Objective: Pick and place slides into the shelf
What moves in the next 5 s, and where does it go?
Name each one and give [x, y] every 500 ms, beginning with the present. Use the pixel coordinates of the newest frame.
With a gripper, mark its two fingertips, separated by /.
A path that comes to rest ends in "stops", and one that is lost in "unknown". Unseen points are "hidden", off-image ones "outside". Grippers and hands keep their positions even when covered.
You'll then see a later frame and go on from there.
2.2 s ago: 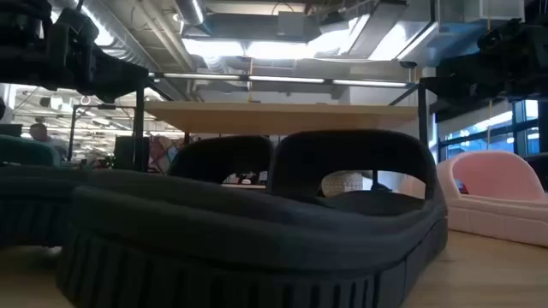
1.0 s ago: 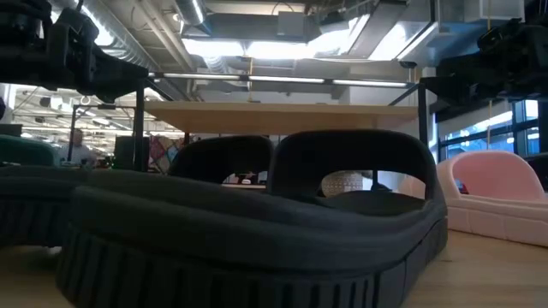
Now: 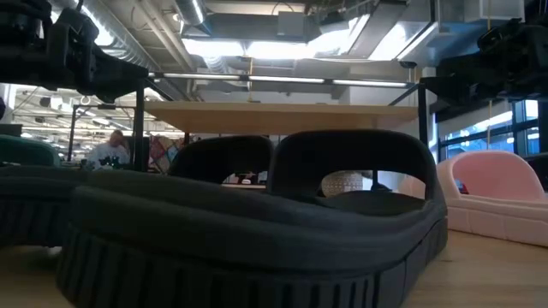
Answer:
robot's right gripper: [436, 66]/[416, 82] [436, 66]/[416, 82] [436, 66]/[416, 83] [436, 66]/[416, 82] [436, 66]/[416, 82] [436, 66]/[416, 83] [436, 63]/[417, 85] outside/[434, 21] outside outside outside/[546, 33]

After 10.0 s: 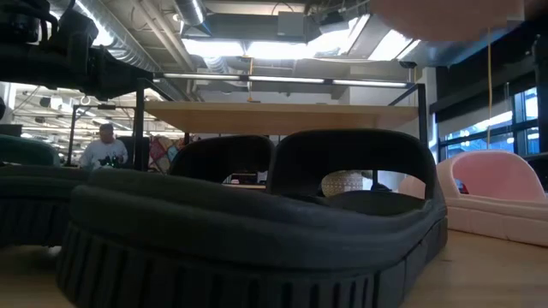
pink slide sandal: [444, 14] hidden [323, 38] [333, 74] [348, 92] [351, 92] stops
robot's right gripper: outside outside [319, 42]/[319, 42] [327, 86]/[327, 86] [336, 100]/[336, 100] [336, 101]/[336, 101] [336, 105]/[337, 101] [336, 108]/[338, 99] [336, 110]/[338, 100] [336, 109]/[337, 98] [336, 94]/[338, 85]

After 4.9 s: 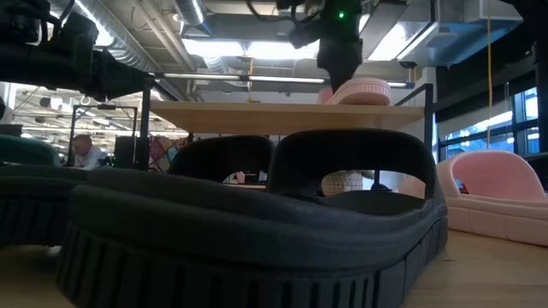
pink slide sandal: [486, 198] [486, 198] [486, 198] [486, 198] [486, 198] [486, 198] [485, 197] [482, 193] [488, 153] [452, 89] [340, 39]
robot's right gripper: [336, 98]/[337, 89] [345, 78]/[342, 80] outside/[412, 23] [536, 126]/[486, 114] [496, 191]/[468, 163] [494, 193]/[467, 165] [489, 195]/[464, 170] [477, 195]/[467, 183] [481, 172]/[481, 172] outside outside

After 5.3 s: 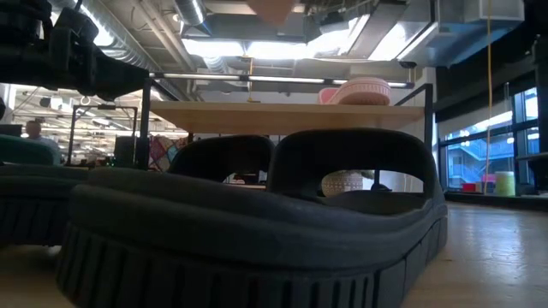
pink slide sandal: [273, 9] [279, 37] [285, 66] [285, 71] [291, 82] [293, 88] stops
robot's right gripper: outside [287, 49]/[287, 48] [295, 75]/[295, 74] [296, 76]/[296, 76] [300, 90]/[300, 90] [300, 99]/[300, 99] stops

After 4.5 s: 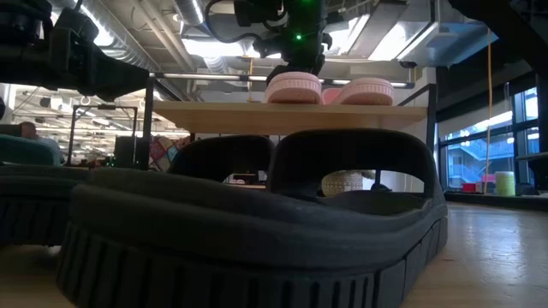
robot's right gripper: [300, 100]/[302, 97] [299, 102]/[303, 97] [298, 106]/[304, 98] [298, 102]/[303, 95] [295, 86]/[301, 78] [298, 10]/[303, 7] outside outside outside outside outside

